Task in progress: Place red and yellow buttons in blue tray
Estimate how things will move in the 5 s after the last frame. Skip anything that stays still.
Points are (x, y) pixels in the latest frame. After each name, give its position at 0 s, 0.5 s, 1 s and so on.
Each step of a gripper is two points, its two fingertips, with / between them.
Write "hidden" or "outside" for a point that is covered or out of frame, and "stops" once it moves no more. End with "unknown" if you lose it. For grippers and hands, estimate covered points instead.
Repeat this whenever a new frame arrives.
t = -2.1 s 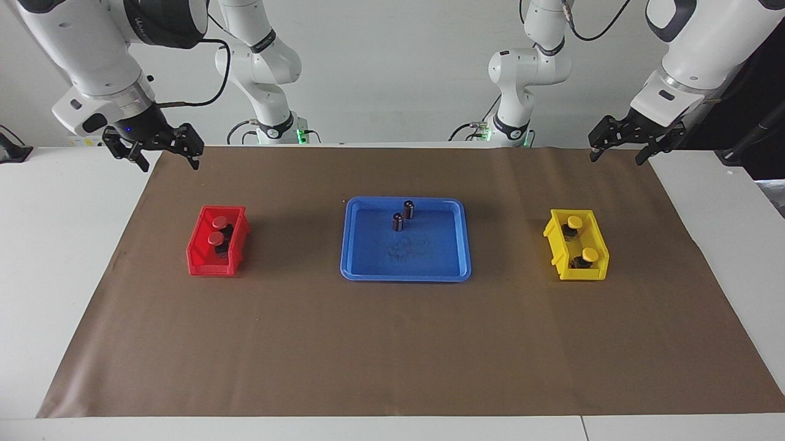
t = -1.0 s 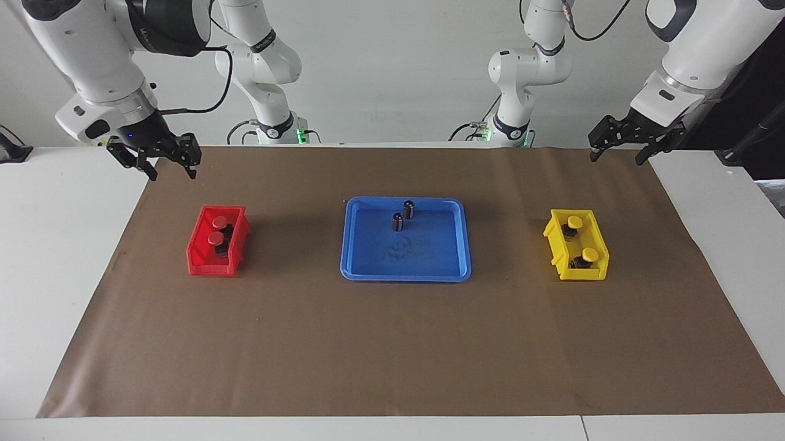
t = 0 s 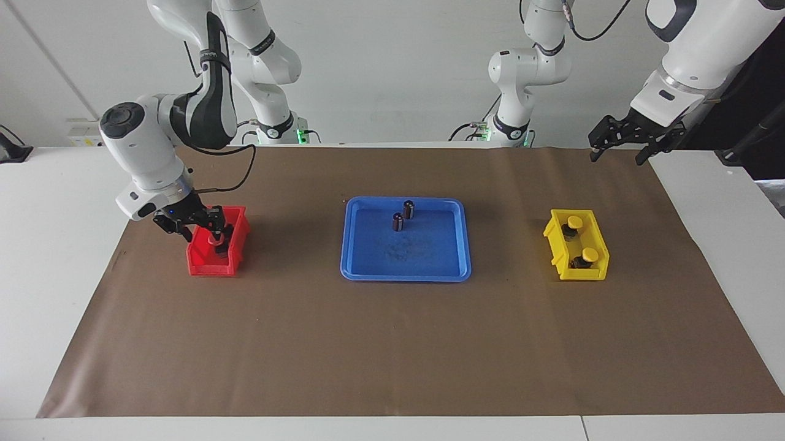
red push button: (218, 243) (218, 243) (218, 243) (218, 243) (217, 242) (214, 241) (278, 233) (368, 234) (394, 241) stops
robot's left gripper: (596, 158)/(639, 161) (596, 158)/(639, 161) (596, 158)/(639, 161) (596, 159)/(639, 161) (595, 160)/(637, 163) (603, 193)/(642, 193) (595, 226)/(624, 225) (578, 247)/(604, 245) (574, 253)/(600, 251) (576, 255)/(597, 254) (579, 250)/(593, 249)
robot's right gripper: (191, 240)/(218, 239) (201, 246)/(225, 244) (203, 245)/(228, 244) (201, 244)/(224, 242) (204, 242)/(224, 241) (203, 242)/(219, 240) (232, 230)/(251, 228) (384, 228)/(400, 229) (386, 239)/(402, 240) (386, 242)/(405, 243) (287, 231)/(327, 233)

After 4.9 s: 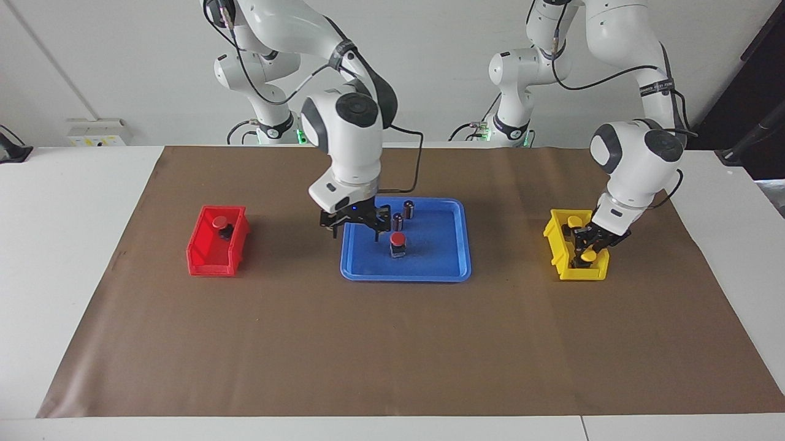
red push button: (223, 227) (223, 227) (223, 227) (223, 227) (223, 227) (223, 227) (220, 220) (302, 229) (350, 246) (364, 247) (365, 246)
yellow push button: (584, 258) (602, 227) (494, 240) (436, 240) (426, 242) stops
robot's left gripper: (580, 255)/(594, 254) (599, 219)/(615, 217) (486, 237)/(501, 234) (429, 235)/(443, 233) (417, 240)/(431, 238) (416, 241)/(444, 236) (525, 229)/(561, 226) (594, 182)/(634, 182) (581, 218)/(606, 218) (575, 226)/(598, 225) (569, 228)/(592, 227)
robot's right gripper: (338, 236)/(376, 239) (188, 209)/(228, 206) (193, 221)/(220, 218) (201, 227)/(226, 225) (206, 228)/(230, 226) (213, 229)/(230, 228) (207, 221)/(223, 219) (316, 231)/(333, 231) (350, 249)/(365, 249) (358, 247)/(373, 247) (344, 246)/(376, 246)

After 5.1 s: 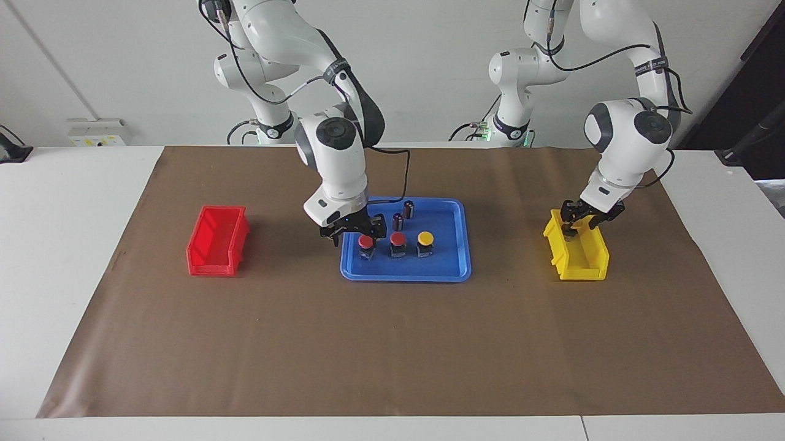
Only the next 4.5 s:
yellow push button: (572, 227) (572, 227) (572, 227) (568, 225) (512, 225) (459, 236) (452, 243) stops
robot's left gripper: (569, 228)/(592, 227) (566, 228)/(588, 227) (569, 229)/(583, 228) (589, 216)/(605, 215) (491, 224)/(506, 221) (454, 236)/(468, 233) (447, 245)/(460, 242) (443, 242)/(473, 235) (522, 198)/(561, 195) (607, 154)/(649, 155)
robot's right gripper: (339, 245)/(373, 245) (253, 209)/(296, 212) (196, 170)/(242, 171) (150, 172)/(197, 172) (131, 163)/(177, 164) (135, 167)/(181, 167) (154, 169)/(199, 167) (159, 168)/(205, 165) stops

